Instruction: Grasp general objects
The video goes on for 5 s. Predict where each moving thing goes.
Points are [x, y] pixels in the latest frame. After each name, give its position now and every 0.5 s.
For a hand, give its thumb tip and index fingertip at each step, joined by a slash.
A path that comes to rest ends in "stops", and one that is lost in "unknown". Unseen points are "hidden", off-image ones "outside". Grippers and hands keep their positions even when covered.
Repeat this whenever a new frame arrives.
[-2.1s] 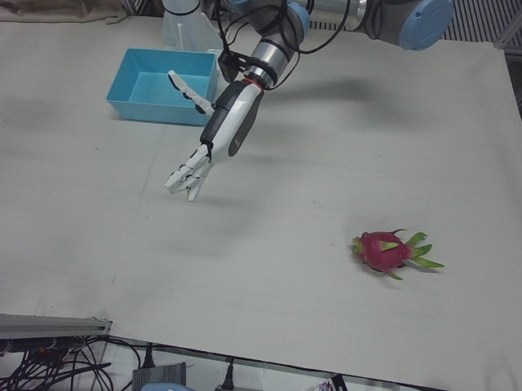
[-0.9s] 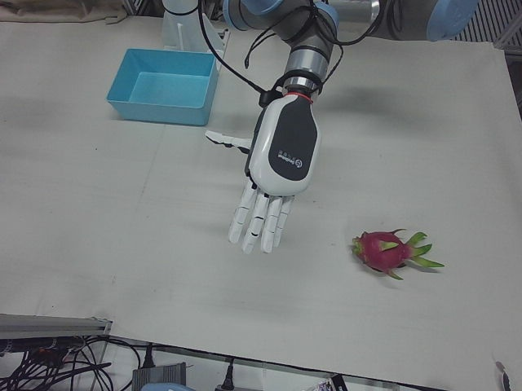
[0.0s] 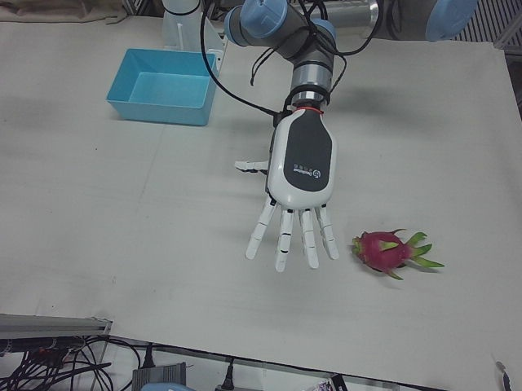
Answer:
pink dragon fruit with green leaves: [390, 252] [390, 252] [390, 252] [390, 252] [390, 252] [390, 252] [390, 252] [390, 252] [390, 249] [390, 243] [379, 228]
five-fingered robot hand: [236, 165]/[250, 257] [273, 186]/[297, 269] [301, 204]/[330, 278] [312, 216]/[341, 284] [323, 229]/[352, 291] [338, 229]/[376, 297] [341, 228]/[379, 297] [346, 227]/[387, 296] [350, 230]/[392, 289] [353, 237]/[390, 274] [358, 239]/[387, 261]

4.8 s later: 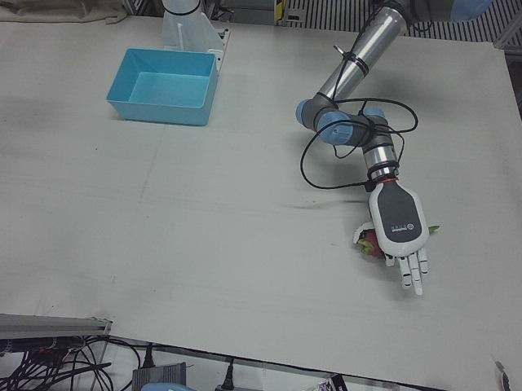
pink dragon fruit with green leaves: [390, 239] [362, 210] [339, 187] [339, 192] stops
five-fingered robot hand: [355, 241]/[389, 265] [362, 236]/[383, 255] [360, 228]/[374, 246] [328, 209]/[354, 242] [316, 191]/[351, 241] [335, 177]/[373, 245] [330, 172]/[364, 242] [320, 170]/[348, 238] [321, 168]/[345, 235] [325, 166]/[346, 232] [329, 164]/[347, 229]

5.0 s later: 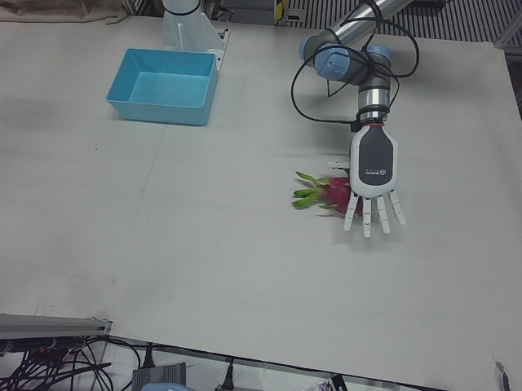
pink dragon fruit with green leaves: [338, 195] [338, 194] [338, 194] [338, 193] [338, 192] [337, 191] [335, 188] [333, 186] [319, 180] [261, 160] [203, 141]
five-fingered robot hand: [329, 164]/[347, 229] [329, 167]/[348, 231] [329, 169]/[350, 231] [329, 169]/[352, 224] [329, 169]/[354, 218] [328, 168]/[356, 212] [324, 163]/[353, 210] [320, 157]/[349, 207] [307, 149]/[334, 202] [259, 127]/[270, 187] [212, 105]/[206, 172]

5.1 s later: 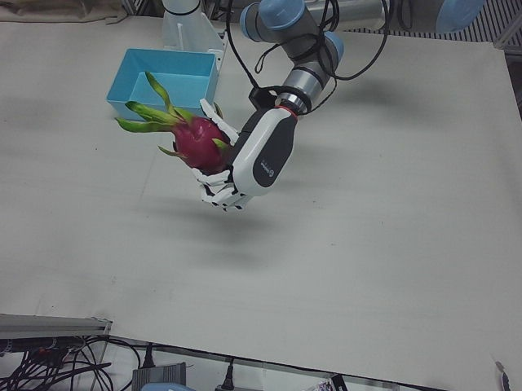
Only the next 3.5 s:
pink dragon fruit with green leaves: [191, 137] [160, 95] [128, 53] [114, 31] [111, 22] [124, 37] [140, 58] [156, 78]
five-fingered robot hand: [202, 101]/[193, 169] [174, 64]/[157, 126] [145, 26]/[121, 82] [129, 8]/[105, 58] [121, 1]/[102, 47] [118, 10]/[100, 58] [115, 23]/[97, 74] [112, 36]/[94, 90]

